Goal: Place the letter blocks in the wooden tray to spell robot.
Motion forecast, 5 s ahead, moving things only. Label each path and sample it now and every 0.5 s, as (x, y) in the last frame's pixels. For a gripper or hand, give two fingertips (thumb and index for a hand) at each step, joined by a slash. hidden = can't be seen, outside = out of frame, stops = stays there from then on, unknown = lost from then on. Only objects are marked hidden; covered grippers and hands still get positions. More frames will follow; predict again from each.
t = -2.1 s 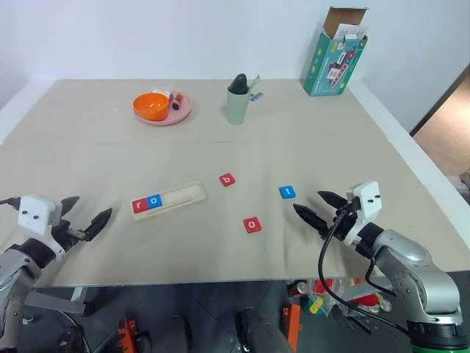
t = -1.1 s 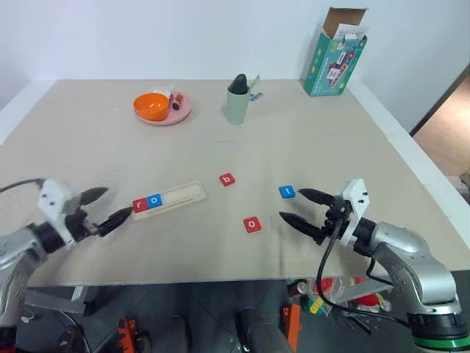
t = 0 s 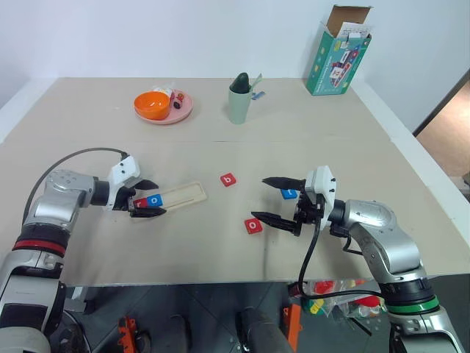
wooden tray: (168, 201) (168, 200) (169, 199) (179, 200) (207, 205) stops
red letter r block: (140, 205) (141, 204) (141, 202) (151, 201) (178, 201) stops
blue letter o block: (154, 201) (154, 200) (155, 199) (165, 200) (192, 201) stops
red letter b block: (227, 179) (227, 179) (227, 179) (227, 179) (227, 179) (227, 179) (227, 179) (227, 179) (227, 179) (227, 179) (237, 179)
left gripper: (159, 188)/(167, 211) (162, 188)/(169, 212) (163, 188)/(169, 210) (174, 190)/(178, 213) (202, 192)/(202, 217) (205, 188)/(204, 215) (193, 181)/(197, 209) (167, 191)/(185, 215) (164, 195)/(188, 215) (172, 193)/(197, 215) (179, 194)/(202, 217)
right gripper: (261, 180)/(250, 213) (261, 181)/(250, 213) (261, 183)/(250, 213) (261, 183)/(250, 214) (261, 184)/(249, 215) (261, 186)/(250, 217) (256, 180)/(242, 208) (231, 155)/(211, 174) (226, 160)/(215, 172) (225, 167)/(217, 183) (236, 172)/(233, 185)

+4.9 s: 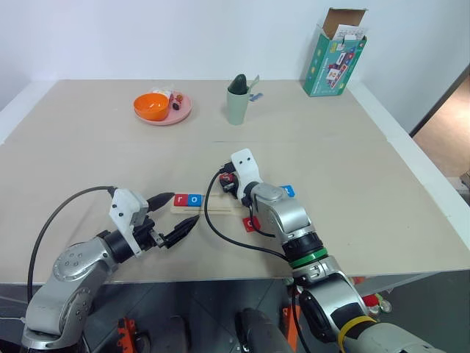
red letter b block: (227, 178) (277, 184) (282, 203) (274, 214) (275, 218) (275, 218) (275, 218) (266, 212) (217, 193) (212, 197) (209, 200)
left gripper: (175, 193)/(200, 215) (193, 197)/(214, 228) (198, 199)/(216, 232) (205, 204)/(218, 239) (207, 207)/(219, 243) (212, 207)/(222, 245) (209, 210)/(221, 246) (201, 207)/(214, 242) (167, 196)/(187, 222) stops
right gripper: (225, 171)/(222, 184) (277, 180)/(273, 191) (283, 199)/(278, 210) (278, 209)/(270, 221) (307, 176)/(281, 194) (272, 198)/(277, 232) (267, 205)/(271, 229) (258, 205)/(260, 220) (211, 185)/(209, 199) (207, 189)/(204, 204) (203, 193)/(200, 207)
human hand on the left: outside outside outside outside outside outside (15, 238)/(30, 203) (1, 232)/(14, 197) outside outside outside

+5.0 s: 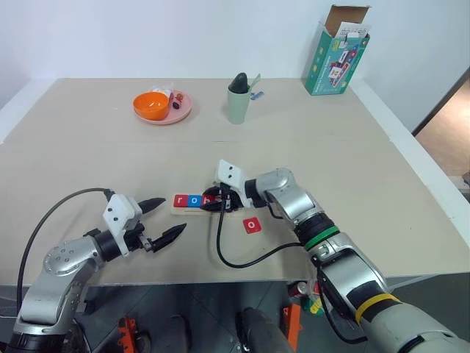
red letter o block: (252, 225) (252, 225) (252, 225) (257, 228) (252, 225) (253, 227) (252, 227) (249, 224) (236, 212) (225, 201) (223, 201)
left gripper: (166, 199)/(187, 224) (166, 201)/(187, 225) (167, 202)/(188, 227) (197, 218)/(207, 254) (206, 218)/(212, 256) (204, 221)/(211, 257) (202, 216)/(211, 252) (199, 213)/(210, 248) (193, 211)/(205, 244) (187, 208)/(201, 238) (185, 209)/(200, 239)
right gripper: (203, 193)/(200, 207) (202, 193)/(199, 207) (204, 185)/(198, 213) (252, 178)/(237, 207) (257, 201)/(242, 232) (249, 208)/(254, 243) (247, 215)/(251, 238) (244, 216)/(247, 233) (232, 205)/(233, 220) (222, 194)/(221, 209) (220, 193)/(218, 208)

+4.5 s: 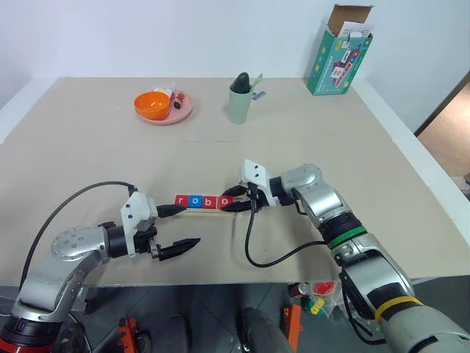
blue letter t block: hidden hidden hidden (287, 192) (287, 192) (285, 195) (276, 205) (267, 207) (262, 211) stops
left gripper: (187, 208)/(201, 238) (185, 209)/(200, 239) (184, 210)/(199, 240) (189, 205)/(202, 237) (199, 201)/(211, 236) (203, 204)/(214, 240) (202, 207)/(213, 243) (202, 210)/(212, 245) stops
right gripper: (222, 194)/(221, 209) (220, 193)/(218, 208) (218, 193)/(216, 207) (237, 160)/(228, 183) (284, 180)/(275, 187) (282, 189)/(276, 201) (279, 202)/(269, 211) (273, 202)/(259, 212) (274, 197)/(259, 214) (276, 190)/(268, 218) (260, 197)/(263, 227)

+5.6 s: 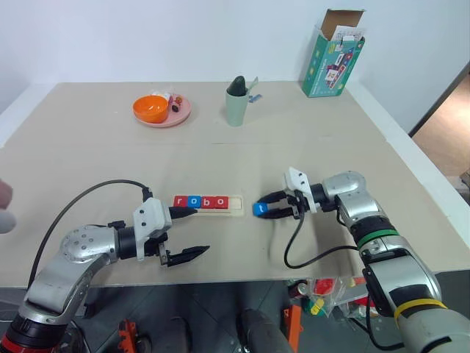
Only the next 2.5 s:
blue letter t block: (260, 209) (241, 204) (238, 204) (235, 203) stops
left gripper: (198, 211)/(210, 246) (196, 210)/(209, 243) (196, 206)/(210, 239) (195, 203)/(213, 233) (187, 195)/(206, 222) (178, 188)/(200, 214)
right gripper: (257, 201)/(258, 216) (238, 196)/(238, 211) (235, 196)/(234, 211) (232, 195)/(230, 209) (235, 178)/(230, 197) (238, 161)/(230, 186)

